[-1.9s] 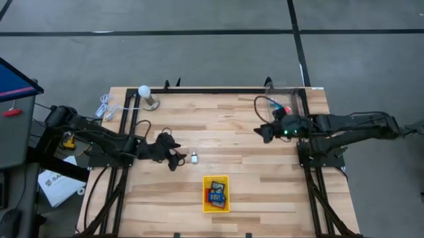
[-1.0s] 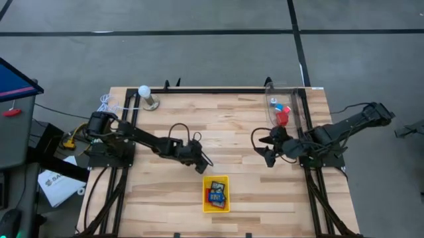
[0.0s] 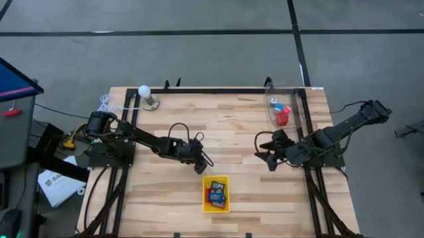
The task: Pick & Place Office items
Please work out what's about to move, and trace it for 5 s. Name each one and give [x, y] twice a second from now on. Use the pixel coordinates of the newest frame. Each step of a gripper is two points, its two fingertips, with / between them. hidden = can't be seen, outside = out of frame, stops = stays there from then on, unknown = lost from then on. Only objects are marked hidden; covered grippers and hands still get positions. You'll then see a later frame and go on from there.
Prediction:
small white block-shaped item: hidden hidden hidden [212, 150] [212, 150] [211, 151] [211, 151] [212, 151] [212, 150] [218, 139] [248, 114]
robot's left gripper: [199, 156]/[205, 163] [201, 157]/[204, 161] [204, 156]/[207, 160] [213, 148]/[215, 153] [212, 148]/[211, 153] [212, 148]/[211, 153] [211, 149]/[211, 154] [211, 150]/[210, 155] [211, 150]/[210, 155] [211, 149]/[211, 156] [201, 149]/[204, 158]
robot's right gripper: [255, 154]/[259, 147] [252, 156]/[256, 149] [244, 159]/[248, 150] [237, 157]/[242, 146] [230, 159]/[235, 145] [224, 161]/[227, 148] [210, 162]/[213, 149] [208, 156]/[212, 143] [209, 151]/[212, 144] [214, 140]/[218, 135] [242, 116]/[247, 112]

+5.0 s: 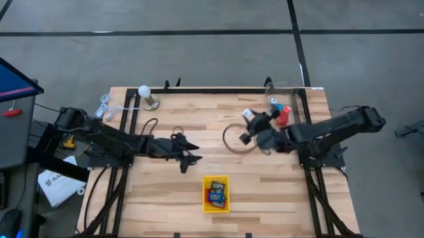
small white block-shaped item: [248, 114] [272, 102] hidden hidden hidden hidden hidden [286, 96] stops
robot's left gripper: [201, 149]/[204, 158] [182, 137]/[184, 146] [183, 138]/[185, 147] [183, 139]/[184, 147] [183, 138]/[184, 147] [182, 139]/[183, 149] [174, 139]/[174, 149] [170, 134]/[171, 144] [167, 129]/[169, 139] [170, 132]/[172, 142] [171, 133]/[173, 143]
robot's right gripper: [242, 116]/[247, 112] [272, 102]/[278, 100] [289, 98]/[294, 98] [285, 101]/[290, 101] [281, 100]/[288, 99] [277, 98]/[286, 95] [265, 111]/[273, 106] [256, 131]/[260, 125] [257, 144]/[258, 133] [262, 156]/[260, 148] [267, 157]/[266, 152]

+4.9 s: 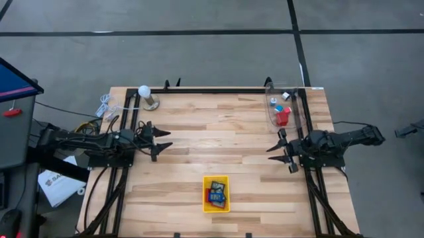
robot's right gripper: [268, 158]/[266, 152] [266, 148]/[266, 143] [263, 141]/[263, 137] stops

